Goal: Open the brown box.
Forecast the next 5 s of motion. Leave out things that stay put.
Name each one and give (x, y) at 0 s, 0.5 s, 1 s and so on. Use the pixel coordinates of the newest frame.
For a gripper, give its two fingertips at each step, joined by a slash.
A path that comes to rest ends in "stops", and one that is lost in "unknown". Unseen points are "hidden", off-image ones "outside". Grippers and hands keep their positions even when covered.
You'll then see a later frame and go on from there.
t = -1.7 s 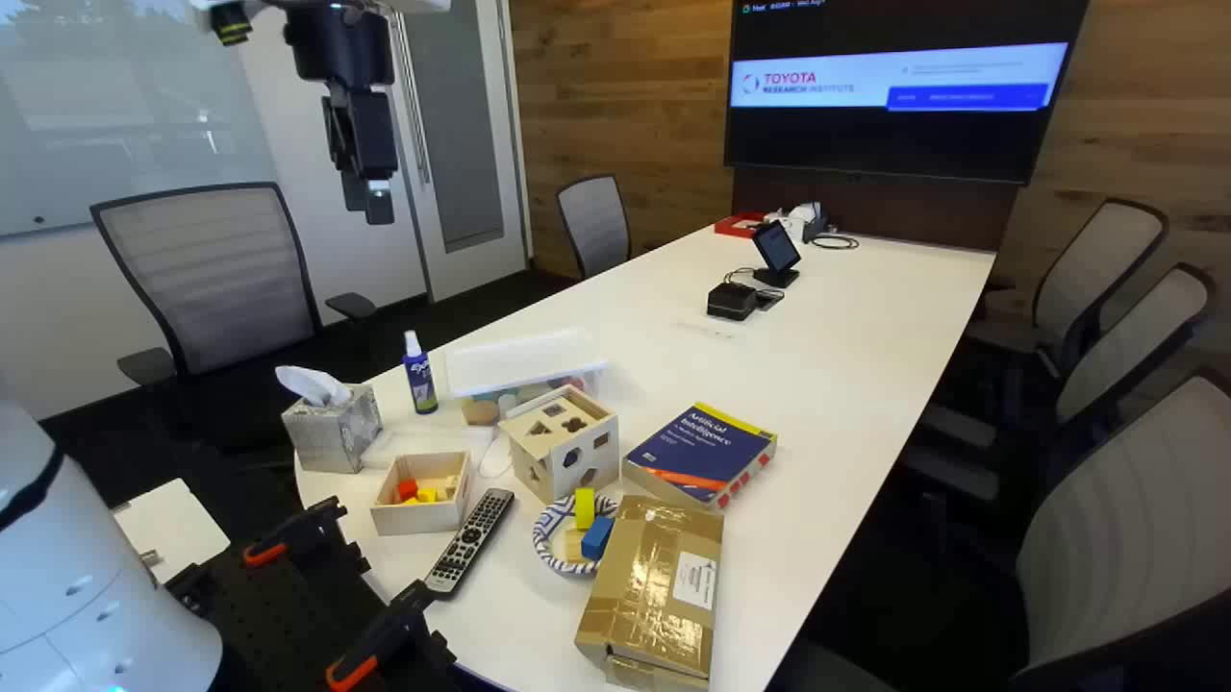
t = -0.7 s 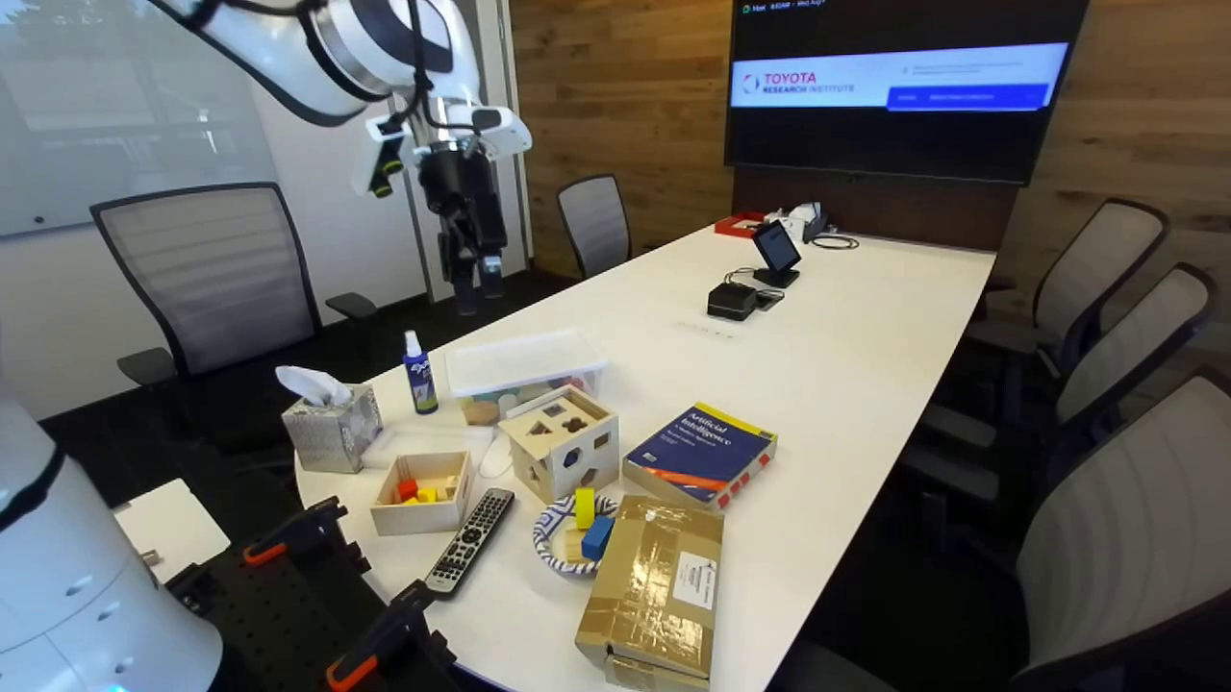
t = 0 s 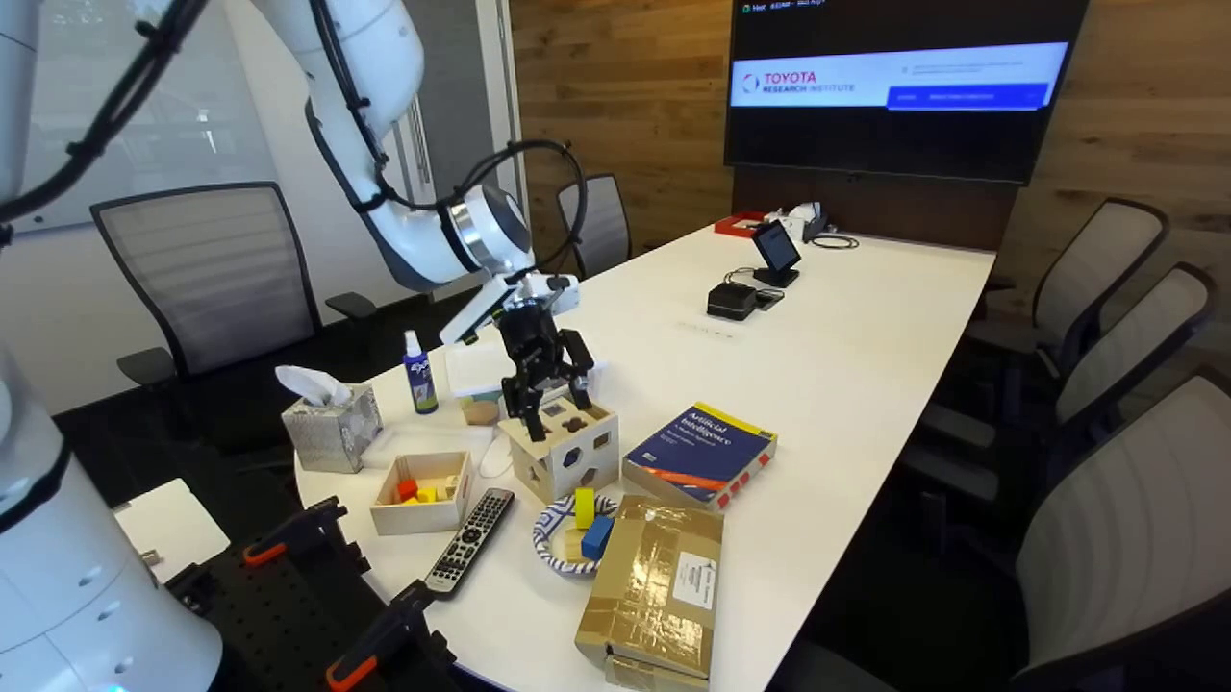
brown cardboard box: (654, 592) (654, 592) (654, 592) (654, 592) (659, 595) (664, 597) (669, 600) (679, 598) (683, 591) (690, 586) (687, 580)
gripper: (583, 412)/(540, 440) (599, 464)/(556, 485) (612, 504)/(569, 520) (627, 528)/(584, 541) (641, 529)/(597, 542) (644, 548)/(600, 560) (653, 552)/(622, 560) (647, 550)/(640, 552) (653, 535)/(650, 536) (669, 521)/(665, 522) (683, 505)/(678, 506)

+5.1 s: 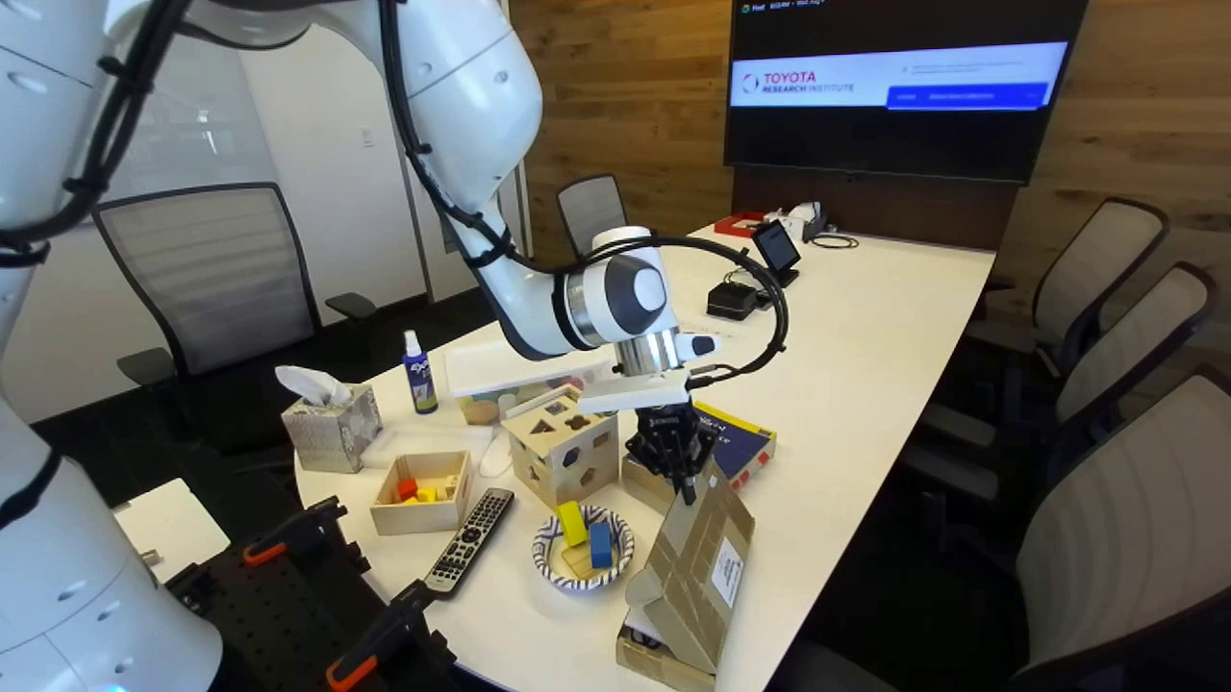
gripper: (688, 501)/(683, 501) (716, 494)/(711, 493) (731, 502)/(725, 501) (747, 503)/(742, 502) (761, 493)/(756, 491) (770, 502)/(747, 492) (754, 468)/(694, 447) (675, 395)/(614, 379) (640, 352)/(580, 338) (627, 337)/(568, 325) (623, 335)/(564, 324)

